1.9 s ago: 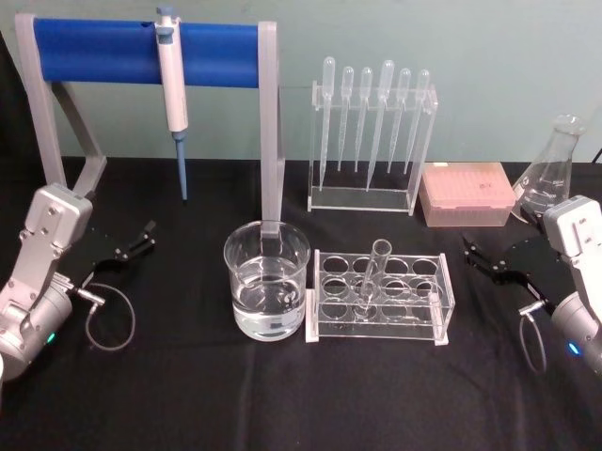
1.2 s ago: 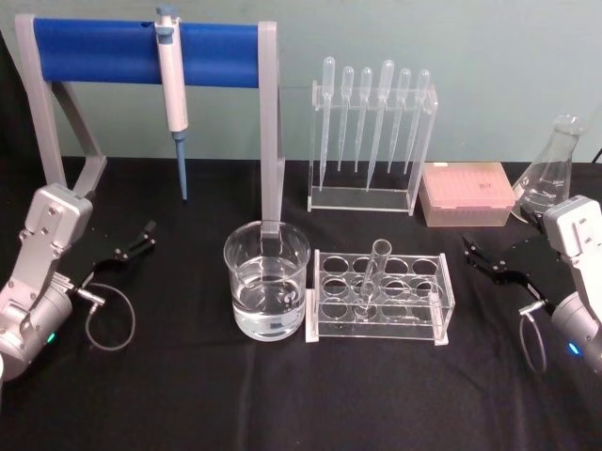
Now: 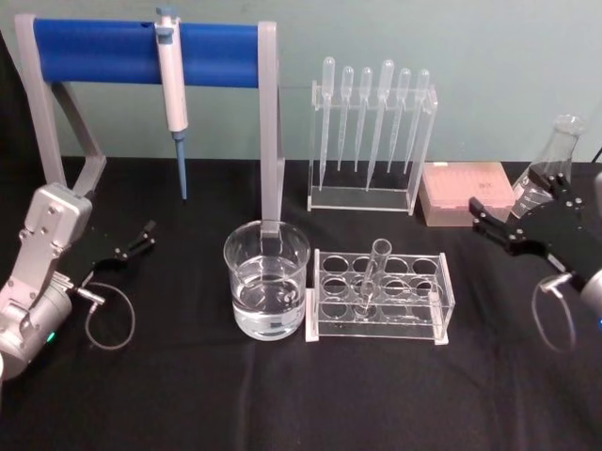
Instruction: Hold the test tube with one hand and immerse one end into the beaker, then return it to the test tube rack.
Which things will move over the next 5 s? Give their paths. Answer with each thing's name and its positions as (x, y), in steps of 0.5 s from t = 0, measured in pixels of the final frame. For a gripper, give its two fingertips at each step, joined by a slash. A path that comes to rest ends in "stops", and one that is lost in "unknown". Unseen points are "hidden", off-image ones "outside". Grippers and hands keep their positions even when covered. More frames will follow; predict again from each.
glass test tube: (373, 278) (373, 278) (373, 278) (373, 278) (373, 278) (373, 278) (373, 278) (377, 273) (379, 272) (387, 253) (392, 236)
robot's right gripper: (474, 209)/(531, 176) (467, 266)/(509, 220) (424, 323)/(452, 264) (378, 322)/(404, 261) (359, 306)/(387, 248) (352, 293)/(381, 237) (355, 286)/(377, 243) (364, 272)/(372, 256) (367, 270)/(373, 257) (374, 252)/(381, 238) (383, 213)/(391, 199)

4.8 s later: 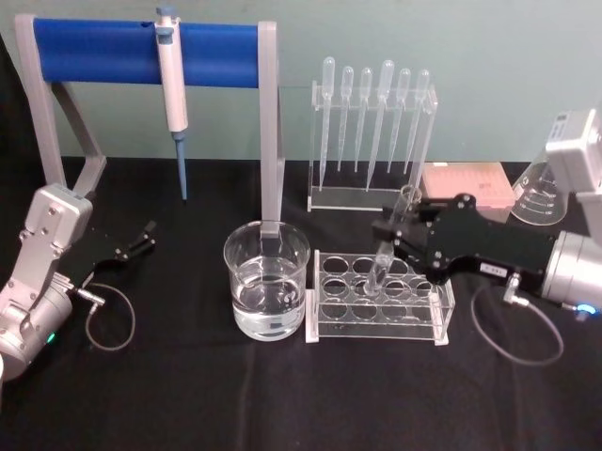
glass test tube: (391, 241) (393, 229) (396, 216) (398, 204) stops
robot's right gripper: (379, 231)/(386, 218) (384, 197)/(392, 184) stops

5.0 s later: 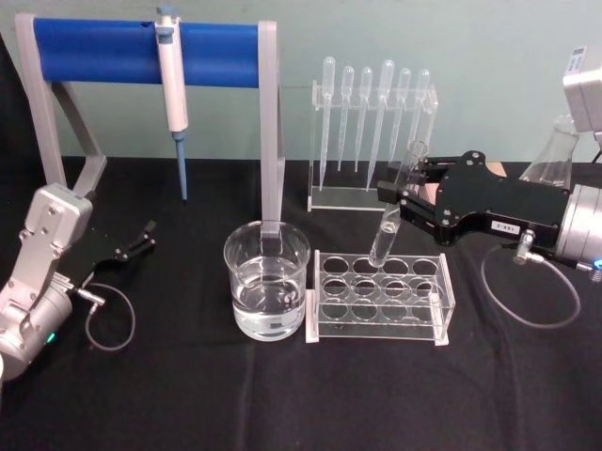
glass test tube: (398, 204) (398, 204) (398, 204) (398, 204) (398, 204) (397, 201) (374, 180) (313, 179) (281, 214) (277, 244) (277, 254)
robot's right gripper: (384, 194)/(391, 180) (384, 194)/(391, 180) (384, 194)/(391, 180) (384, 194)/(391, 180) (384, 194)/(391, 180) (384, 194)/(391, 180) (366, 163)/(374, 149) (289, 163)/(296, 149) (265, 205)/(272, 193) (261, 237)/(267, 224) (263, 243)/(270, 231)

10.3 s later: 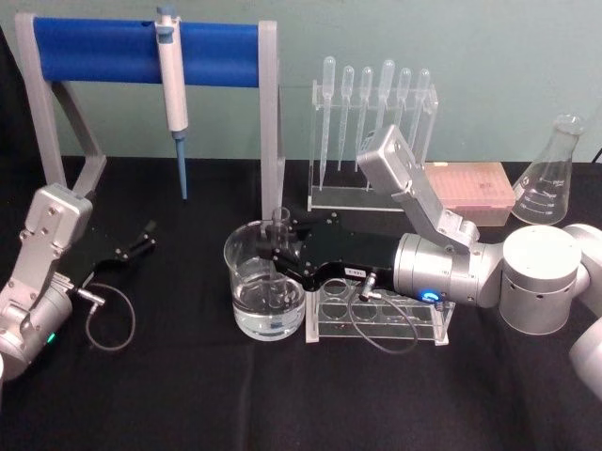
glass test tube: (278, 258) (278, 258) (278, 252) (284, 218) (303, 178) (363, 176) (403, 218) (393, 231) (387, 236) (383, 243) (380, 253)
robot's right gripper: (264, 252)/(271, 240) (264, 252)/(271, 240) (264, 243)/(271, 231) (269, 208)/(277, 195) (290, 167)/(298, 154) (352, 167)/(360, 153) (391, 209)/(398, 195) (380, 223)/(388, 210) (373, 227)/(380, 214) (368, 232)/(375, 219) (366, 245)/(373, 232)

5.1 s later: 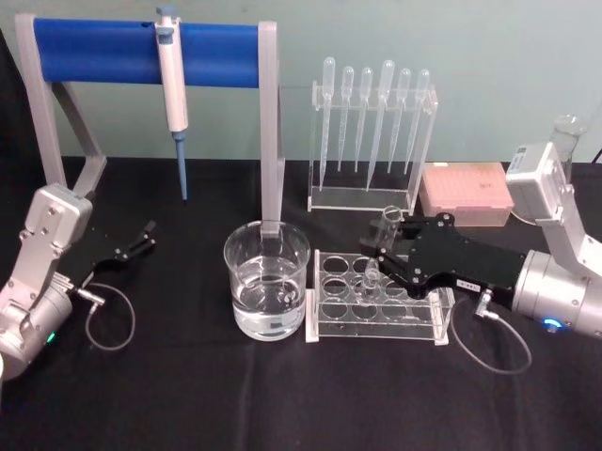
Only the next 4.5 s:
glass test tube: (379, 255) (378, 267) (378, 271) (376, 278) stops
robot's right gripper: (366, 249)/(373, 236) (366, 262)/(373, 249) (365, 264)/(373, 251) (357, 274)/(376, 239) (352, 261)/(388, 204) (423, 209)/(477, 174) (445, 231)/(501, 209) (438, 234)/(492, 210) stops

